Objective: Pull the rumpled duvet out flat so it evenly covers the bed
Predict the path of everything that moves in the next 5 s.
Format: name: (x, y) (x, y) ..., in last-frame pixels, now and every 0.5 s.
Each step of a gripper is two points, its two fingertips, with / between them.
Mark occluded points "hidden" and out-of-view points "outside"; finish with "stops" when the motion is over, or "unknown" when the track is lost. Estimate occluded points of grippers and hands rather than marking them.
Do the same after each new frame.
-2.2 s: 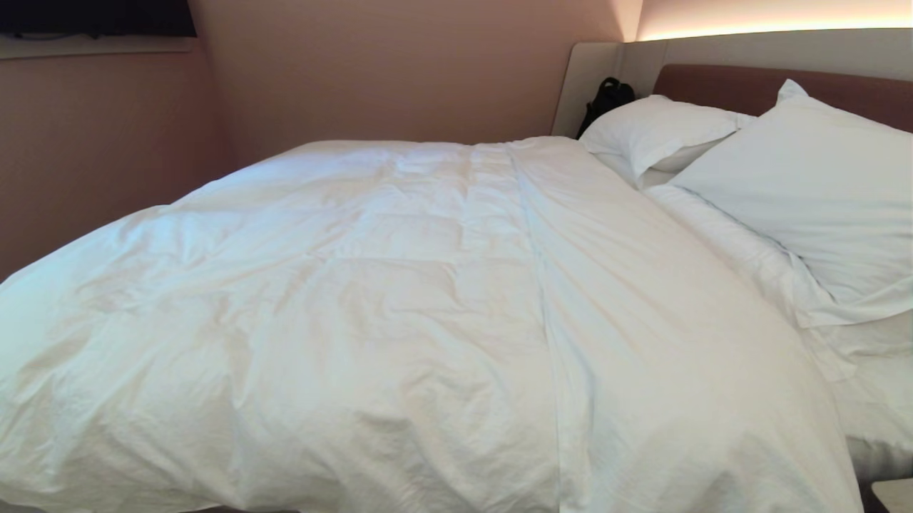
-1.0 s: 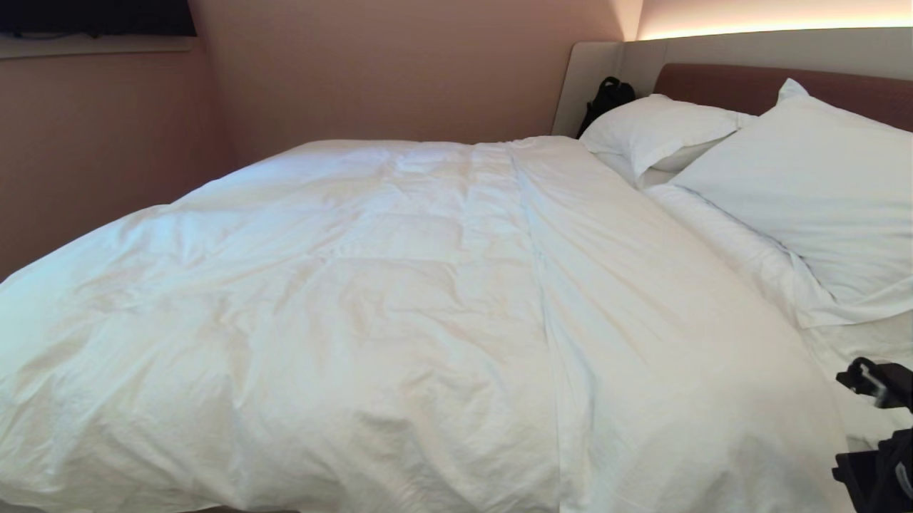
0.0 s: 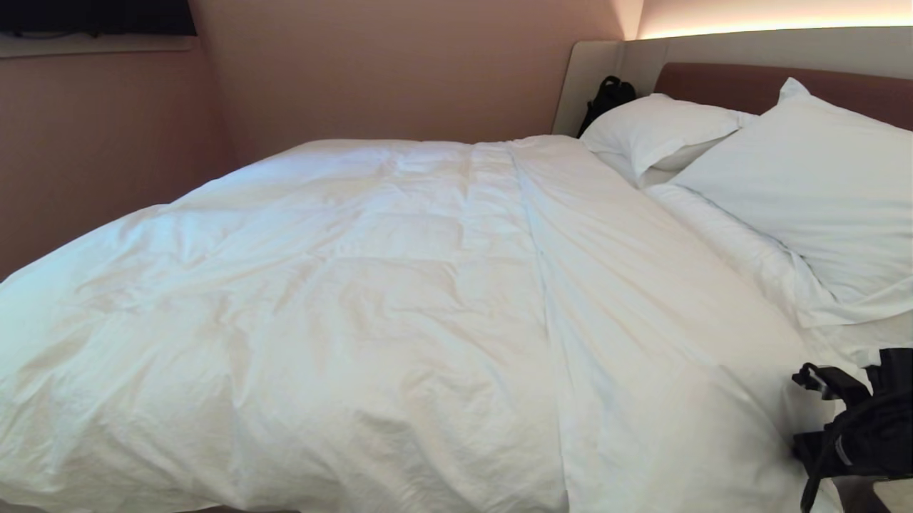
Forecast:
robot's right gripper: (797, 454)/(798, 454) (800, 441)/(801, 441) (807, 448)/(807, 448) (819, 438)/(819, 438) (849, 429)/(849, 429) (825, 416)/(825, 416) (786, 427)/(786, 427) (783, 457)/(783, 457) (814, 485)/(814, 485) (869, 506)/(869, 506) outside

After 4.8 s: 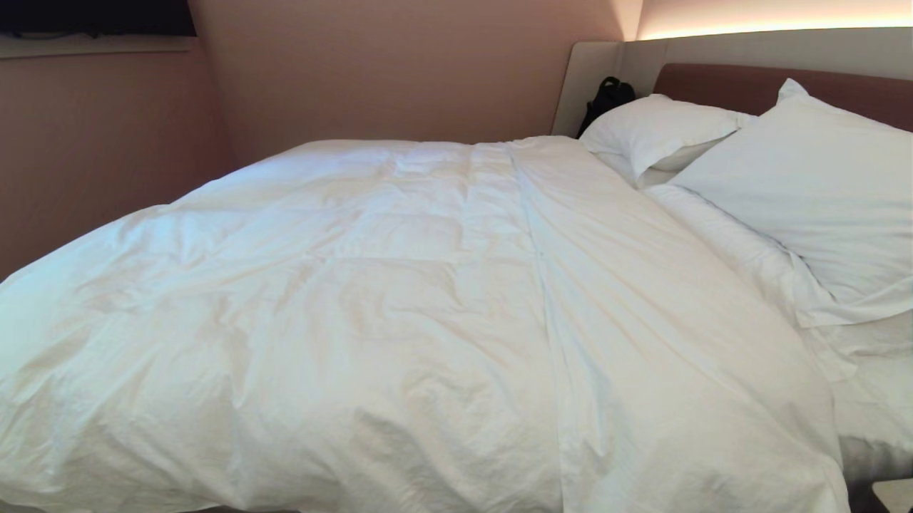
white duvet: (431, 346) (431, 346) (431, 346) (431, 346) (431, 346) (431, 346) (431, 346) (430, 345) (428, 338) (426, 331) (434, 327)
robot's right gripper: (908, 509)/(909, 508) outside outside outside outside outside outside stops

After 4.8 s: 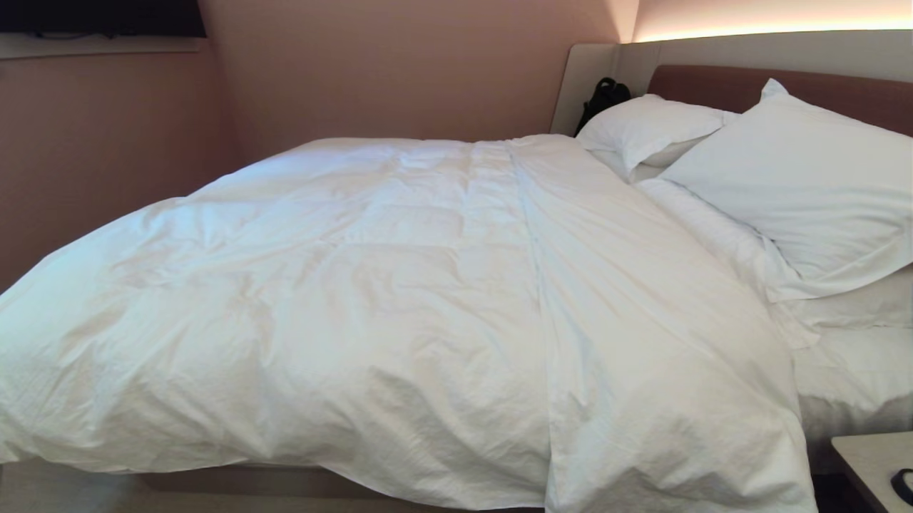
white duvet: (425, 326) (448, 328) (470, 329) (493, 330) (520, 327) (547, 323) (570, 320) (594, 318) (618, 317) (642, 315) (662, 314)

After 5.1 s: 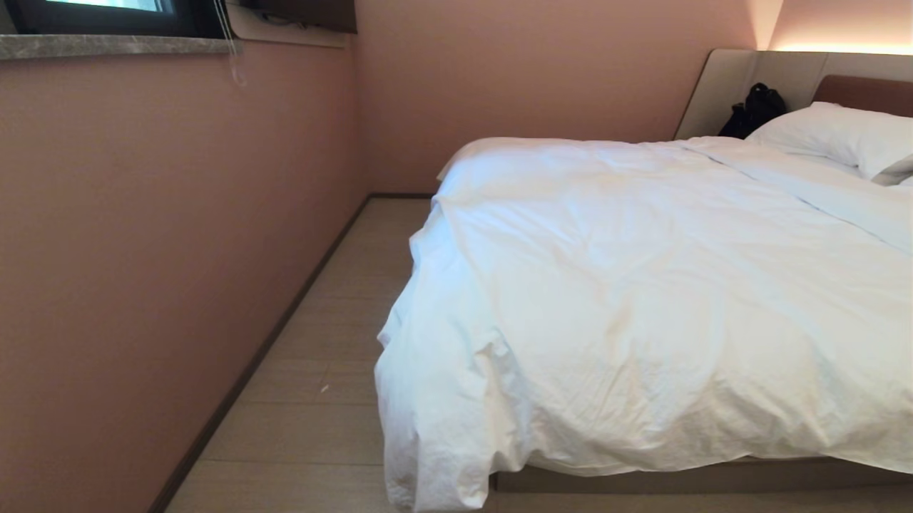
white duvet: (668, 313) (671, 313) (672, 313) (672, 313) (672, 313) (672, 307) (672, 289) (673, 277) (675, 275) (684, 275) (689, 275)

